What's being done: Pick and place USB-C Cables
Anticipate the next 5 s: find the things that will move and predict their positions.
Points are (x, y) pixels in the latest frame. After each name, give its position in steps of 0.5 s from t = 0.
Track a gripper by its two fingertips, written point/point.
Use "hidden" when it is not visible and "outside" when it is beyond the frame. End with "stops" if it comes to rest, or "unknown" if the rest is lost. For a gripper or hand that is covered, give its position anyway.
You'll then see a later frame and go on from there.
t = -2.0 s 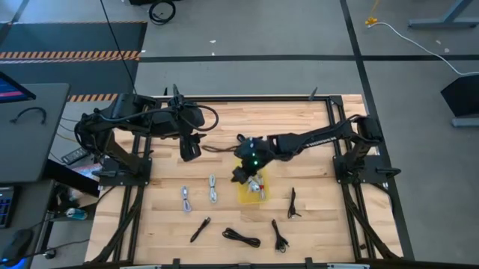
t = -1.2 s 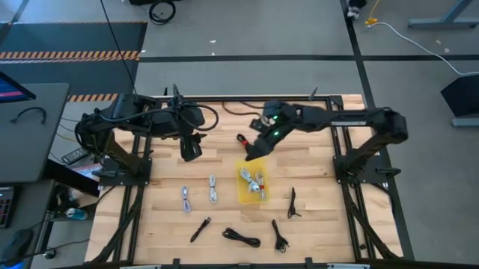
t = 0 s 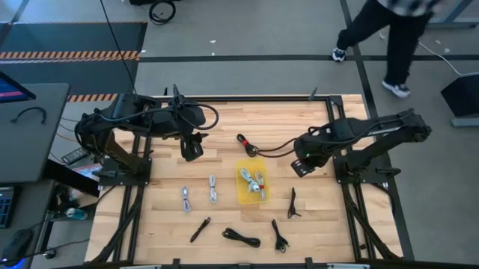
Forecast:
robot's right gripper: (304, 170)/(309, 168) (312, 167)/(317, 164) (312, 166)/(317, 163) (312, 166)/(317, 162) (312, 166)/(317, 163) (311, 168)/(316, 165) (297, 191)/(304, 187) (292, 206)/(301, 204) (284, 206)/(293, 206) (291, 205)/(300, 204) (296, 205)/(296, 205)

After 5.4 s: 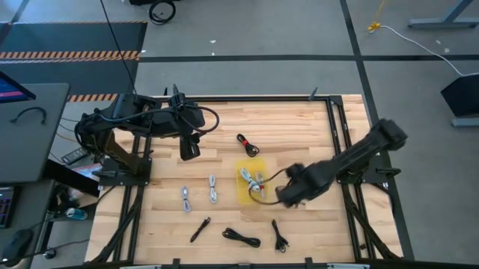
thin black cable bundle: (296, 194) (271, 174) (259, 178) (259, 184) stops
robot's left gripper: (202, 121)/(206, 133) (202, 121)/(206, 133) (202, 121)/(206, 133) (202, 121)/(206, 133) (202, 121)/(206, 133) (210, 121)/(211, 134) (238, 133)/(236, 144) (245, 137)/(242, 146) (251, 140)/(248, 148) (249, 142)/(246, 150) (243, 140)/(243, 141)
robot's right gripper: (296, 193)/(296, 193) (267, 168)/(267, 168) (258, 182)/(258, 182) (256, 184)/(257, 183) (252, 187)/(256, 184) (241, 158)/(243, 154) (287, 136)/(282, 130) (296, 149)/(290, 142) (316, 148)/(306, 141) stops

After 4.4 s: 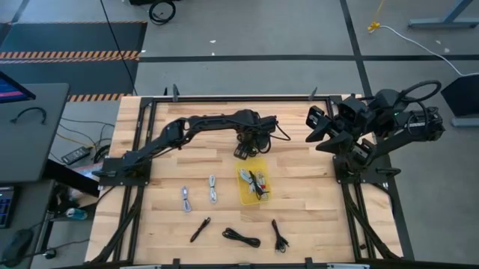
black cable with red strap: (248, 145) (248, 143) (245, 131) (257, 173) (258, 175) (260, 177) (261, 179) (261, 179) hidden hidden (260, 178)
robot's left gripper: (250, 142)/(246, 149) (245, 142)/(245, 144) (241, 133)/(241, 134) (251, 173)/(250, 175) (259, 180)/(258, 181) (263, 186)/(261, 188) (265, 180)/(264, 181) (264, 180)/(262, 181) (262, 180)/(260, 181) (263, 176)/(256, 183) (254, 159)/(253, 169)
robot's right gripper: (317, 147)/(308, 140) (318, 147)/(308, 140) (318, 148)/(309, 141) (322, 147)/(312, 139) (315, 144)/(306, 136) (307, 145)/(299, 137) (307, 145)/(298, 137) (307, 145)/(298, 137) (307, 145)/(299, 138) (309, 147)/(300, 140) (312, 152)/(302, 145)

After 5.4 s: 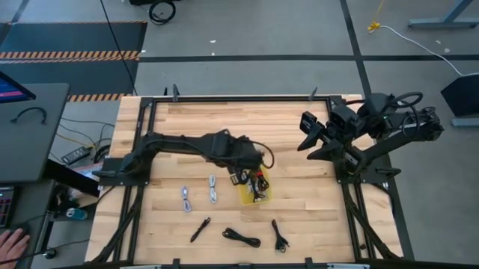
white cable bundle: (213, 189) hidden hidden hidden hidden hidden hidden hidden (247, 167) (258, 173) (259, 179)
robot's left gripper: (233, 153)/(237, 162) (210, 175)/(216, 182) (204, 193)/(212, 197) (213, 186)/(221, 187) (208, 187)/(216, 188) (210, 190)/(217, 191) (215, 191)/(216, 191) (215, 180)/(216, 181) (250, 164)/(251, 165) (262, 178)/(263, 178) (258, 179)/(259, 179)
robot's right gripper: (308, 157)/(299, 149) (310, 162)/(301, 154) (309, 163)/(300, 156) (306, 169)/(298, 162) (311, 168)/(302, 161) (314, 167)/(306, 159) (317, 166)/(308, 158) (316, 165)/(308, 157) (316, 165)/(307, 158) (317, 168)/(308, 161) (320, 168)/(311, 160)

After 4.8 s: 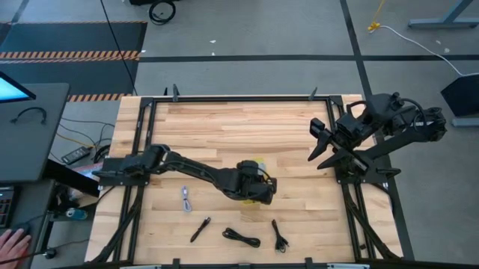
robot's left gripper: (260, 179)/(261, 179) (259, 183)/(260, 183) (258, 184)/(262, 184) (261, 179)/(266, 180) (238, 168)/(244, 169) (213, 206)/(219, 206) (203, 176)/(208, 177) (169, 171)/(174, 172) (180, 194)/(187, 195) (179, 197)/(186, 197) (184, 200)/(191, 200)
robot's right gripper: (319, 168)/(310, 161) (321, 167)/(312, 160) (322, 168)/(312, 160) (322, 168)/(312, 160) (322, 168)/(313, 160) (323, 167)/(314, 159) (323, 167)/(314, 159) (316, 160)/(308, 152) (310, 154)/(304, 146) (313, 158)/(306, 150) (313, 158)/(306, 150)

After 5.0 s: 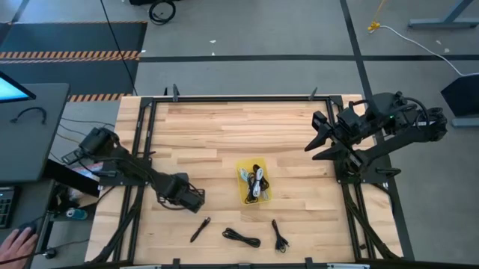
pale lavender cable bundle: hidden hidden (233, 164) (249, 166) (254, 170) (254, 178) stops
robot's left gripper: (184, 200)/(191, 200) (188, 198)/(189, 198) (230, 167)/(232, 167) (254, 162)/(255, 162) (258, 169)/(260, 170) (256, 177)/(258, 177) (257, 184)/(258, 184) (254, 183)/(256, 184) (262, 183)/(266, 184) (256, 182)/(258, 182) (257, 178)/(258, 178)

